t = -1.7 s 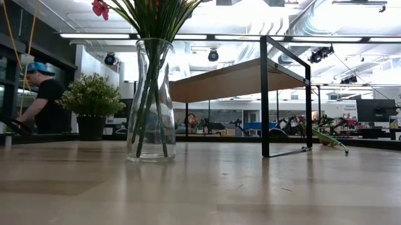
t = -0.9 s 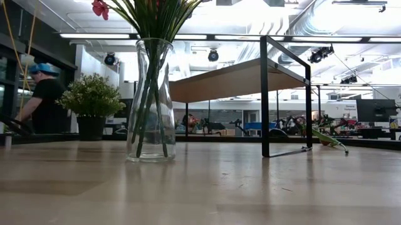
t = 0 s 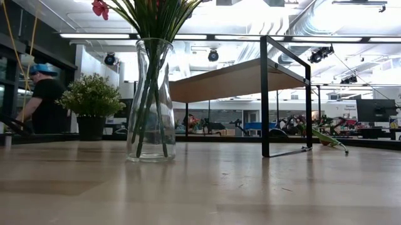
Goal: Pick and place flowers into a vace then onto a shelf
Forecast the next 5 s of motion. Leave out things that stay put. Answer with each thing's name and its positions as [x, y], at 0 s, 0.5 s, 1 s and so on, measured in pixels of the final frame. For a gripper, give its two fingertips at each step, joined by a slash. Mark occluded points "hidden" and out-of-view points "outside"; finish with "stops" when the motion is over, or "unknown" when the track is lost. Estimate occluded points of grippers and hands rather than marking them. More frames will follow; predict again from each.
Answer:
black robot gripper: outside outside outside outside outside outside [338, 15]/[346, 21] [332, 31]/[342, 33] [322, 46]/[332, 48] [323, 70]/[333, 71] [327, 95]/[338, 96]

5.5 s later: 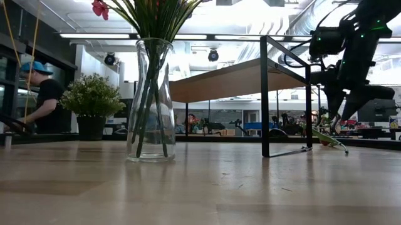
artificial flower with red bud and green stem: [328, 140] [328, 140] [329, 141] [329, 141] [329, 141] [329, 141] [329, 141] [328, 140] [328, 130] [331, 110] [335, 90]
black robot gripper: [330, 120]/[343, 121] [331, 129]/[345, 129] [328, 141]/[343, 142] [323, 135]/[335, 137] [325, 131]/[336, 132] [334, 140]/[345, 138] [336, 149]/[346, 146] [335, 148]/[342, 146] [335, 140]/[337, 140] [335, 120]/[337, 120] [335, 100]/[338, 100]

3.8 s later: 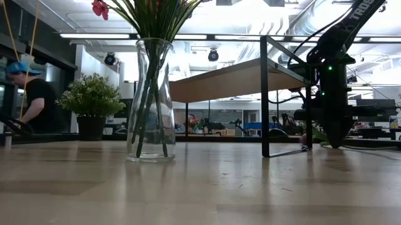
artificial flower with red bud and green stem: [327, 138] [330, 118] [333, 98] [338, 72] hidden hidden hidden hidden hidden hidden hidden
black robot gripper: [335, 148]/[337, 148] [335, 128]/[337, 128] [335, 108]/[338, 108] [334, 84]/[337, 84] outside outside outside outside outside outside outside

